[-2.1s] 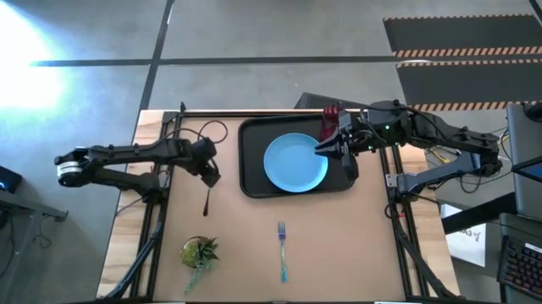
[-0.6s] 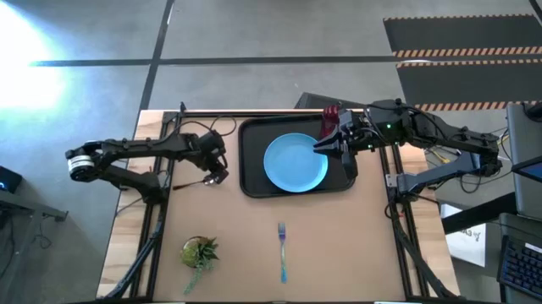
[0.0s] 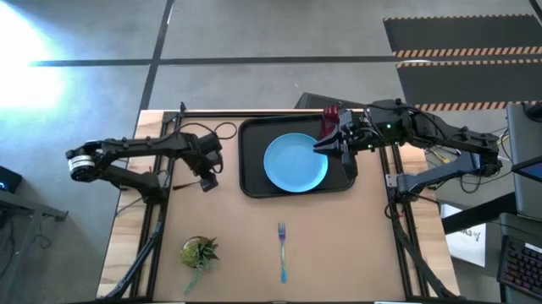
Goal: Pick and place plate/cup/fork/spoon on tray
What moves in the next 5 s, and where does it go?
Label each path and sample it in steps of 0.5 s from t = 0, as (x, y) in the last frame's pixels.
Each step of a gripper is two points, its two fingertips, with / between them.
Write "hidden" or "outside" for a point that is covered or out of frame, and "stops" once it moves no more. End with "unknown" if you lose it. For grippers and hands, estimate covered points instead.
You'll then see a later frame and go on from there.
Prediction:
dark-handled metal spoon: (196, 182) (196, 182) (195, 182) (198, 182) (202, 182) (206, 183) (211, 184) (213, 185) (213, 184) (218, 178) (234, 164)
robot's left gripper: (212, 177)/(215, 183) (209, 168)/(213, 175) (209, 176)/(212, 182) (213, 179)/(216, 185) (214, 183)/(214, 183) (223, 173)/(223, 173) (209, 178)/(209, 179) (207, 183)/(211, 189) (208, 188)/(213, 193) (214, 186)/(214, 186) (234, 149)/(234, 149)
robot's right gripper: (315, 149)/(315, 146) (306, 154)/(306, 151) (303, 157)/(303, 154) (305, 155)/(304, 153) (304, 155)/(304, 152) (304, 155)/(304, 152) (305, 156)/(305, 153) (306, 161)/(306, 158) stops

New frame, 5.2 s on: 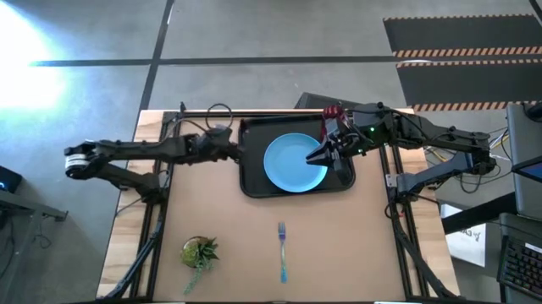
dark-handled metal spoon: (240, 159) (255, 162) (253, 167) (251, 169) stops
robot's left gripper: (244, 147)/(244, 147) (258, 163)/(258, 163) (249, 167)/(249, 167) (250, 167)/(250, 167) (253, 173)/(253, 173) (251, 173)/(254, 173) (253, 159)/(257, 160) (242, 140)/(245, 141) (237, 139)/(240, 141) stops
robot's right gripper: (308, 161)/(308, 159) (309, 163)/(309, 160) (312, 165)/(311, 162) (312, 165)/(311, 162) (312, 165)/(311, 162) (312, 165)/(312, 162) (329, 171)/(329, 169) (335, 182)/(336, 181) (344, 190)/(345, 190) (336, 189)/(336, 188) (317, 191)/(317, 190)

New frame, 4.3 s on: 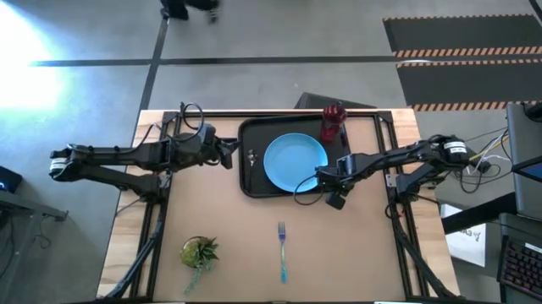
robot's right gripper: (337, 189)/(337, 188) (325, 189)/(325, 189) (309, 197)/(310, 196) (298, 217)/(298, 215) (286, 231)/(287, 227) (278, 236)/(279, 231) (284, 226)/(285, 220) (285, 224)/(286, 219) (281, 228)/(282, 223) stops

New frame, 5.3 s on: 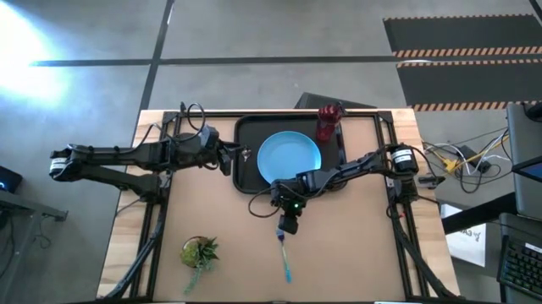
iridescent fork: (284, 252) (284, 252) (284, 252) (281, 253) (271, 223) (262, 181) (258, 162) (254, 161) stops
robot's left gripper: (240, 145)/(243, 147) (240, 145)/(243, 147) (240, 145)/(243, 147) (240, 144)/(243, 147) (240, 144)/(243, 147) (236, 141)/(238, 144) (220, 134)/(222, 137) (224, 136)/(226, 139) stops
robot's right gripper: (281, 228)/(281, 223) (279, 230)/(280, 225) (275, 230)/(275, 225) (276, 228)/(276, 228) (265, 210)/(265, 210) (257, 159)/(257, 159) (257, 143)/(257, 143) (253, 147)/(253, 147) (251, 147)/(251, 147) (253, 141)/(253, 141) (252, 146)/(252, 146)

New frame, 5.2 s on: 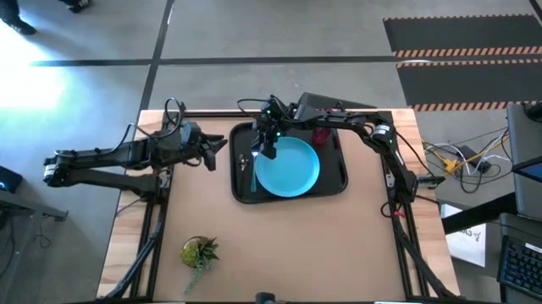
robot's left gripper: (224, 136)/(227, 139) (224, 136)/(227, 139) (224, 136)/(227, 139) (225, 136)/(227, 139) (224, 136)/(227, 139) (226, 138)/(229, 141) (227, 140)/(231, 143) (227, 134)/(227, 134) (237, 142)/(237, 142) (233, 144)/(233, 144) (232, 139)/(232, 139)
robot's right gripper: (253, 146)/(253, 146) (251, 143)/(251, 142) (253, 146)/(253, 142) (251, 143)/(251, 138) (252, 135)/(252, 129) (258, 146)/(258, 144) (291, 142)/(291, 142) (319, 139)/(319, 139) (319, 142)/(319, 142) (318, 144)/(318, 144) (333, 176)/(333, 176)

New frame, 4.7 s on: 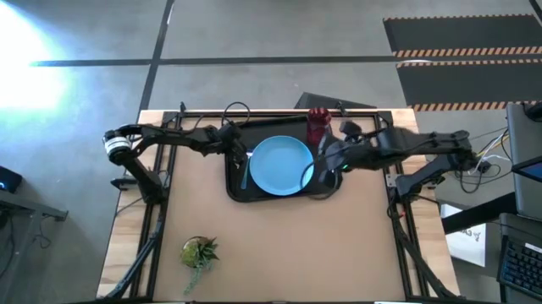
red translucent cup: (318, 125) (318, 125) (317, 124) (316, 123) (316, 123) (320, 128) (327, 136) stops
robot's left gripper: (231, 144)/(231, 144) (231, 134)/(231, 134) (226, 136)/(226, 136) (226, 136)/(226, 136) (226, 136)/(226, 136) (226, 137)/(226, 137) (224, 138)/(224, 138) (230, 139)/(230, 139) (232, 133)/(232, 133) stops
robot's right gripper: (322, 154)/(322, 154) (325, 186)/(325, 186) (325, 195)/(325, 195) (319, 190)/(319, 190) (324, 184)/(324, 184) (326, 194)/(326, 194) (327, 205)/(327, 205) (318, 198)/(318, 197) (317, 172)/(317, 172) stops

